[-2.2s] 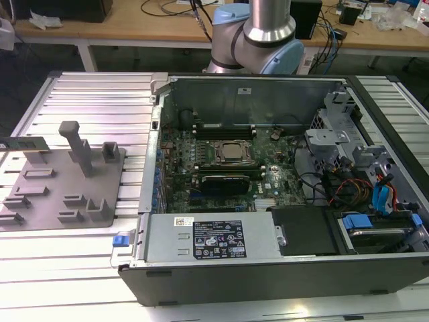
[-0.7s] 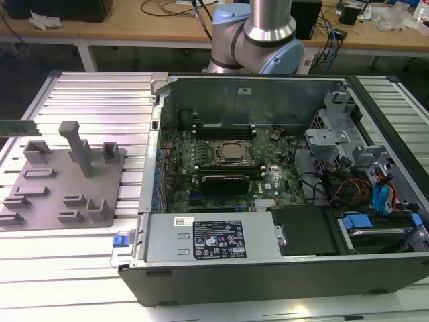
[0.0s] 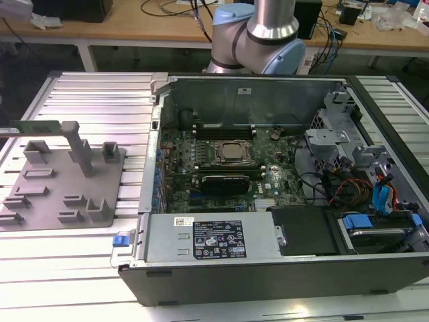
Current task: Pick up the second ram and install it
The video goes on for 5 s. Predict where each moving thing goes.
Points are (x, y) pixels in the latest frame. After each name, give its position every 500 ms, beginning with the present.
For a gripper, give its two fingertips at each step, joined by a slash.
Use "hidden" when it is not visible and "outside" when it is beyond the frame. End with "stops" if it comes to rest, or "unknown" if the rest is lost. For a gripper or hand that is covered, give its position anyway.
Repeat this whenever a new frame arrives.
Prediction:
green RAM stick: (13, 128) (35, 129) (57, 129) (77, 129) (98, 130) (123, 130) (151, 131) (182, 132) (210, 132) (225, 132) (234, 131)
gripper: outside (28, 140)/(28, 140) (47, 140)/(47, 140) (68, 140)/(68, 140) (91, 140)/(91, 140) (113, 140)/(113, 140) (133, 140)/(133, 140) (164, 141)/(164, 141) (197, 141)/(197, 141) (218, 141)/(218, 141) (231, 141)/(231, 141)

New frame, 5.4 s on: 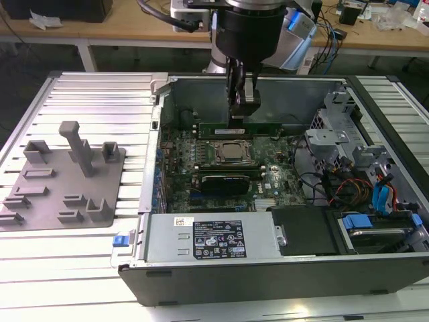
green RAM stick: (240, 130) (240, 132) (239, 133) (238, 133) (237, 133) (236, 134) (235, 134) (235, 137) (234, 140) (233, 143) (233, 145)
gripper: (232, 139)/(232, 139) (232, 139)/(232, 139) (231, 140)/(231, 140) (230, 140)/(230, 140) (229, 141)/(229, 141) (229, 141)/(229, 141) (228, 141)/(228, 141) (227, 143)/(227, 143) (226, 147)/(226, 147) (225, 150)/(225, 150) (225, 152)/(225, 152)

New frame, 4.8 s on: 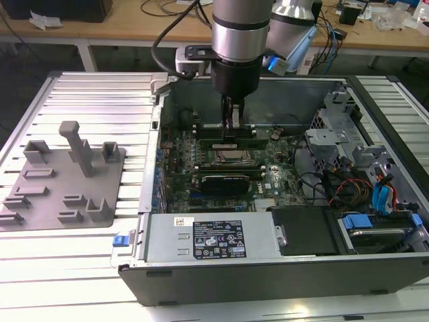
green RAM stick: (233, 145) (233, 145) (233, 145) (232, 147) (232, 150) (232, 153) (231, 156) (231, 157) stops
gripper: (225, 152)/(225, 152) (225, 152)/(225, 152) (225, 152)/(225, 152) (225, 152)/(225, 152) (225, 154)/(225, 154) (224, 160)/(224, 160) (223, 162)/(223, 162) (223, 163)/(223, 163) stops

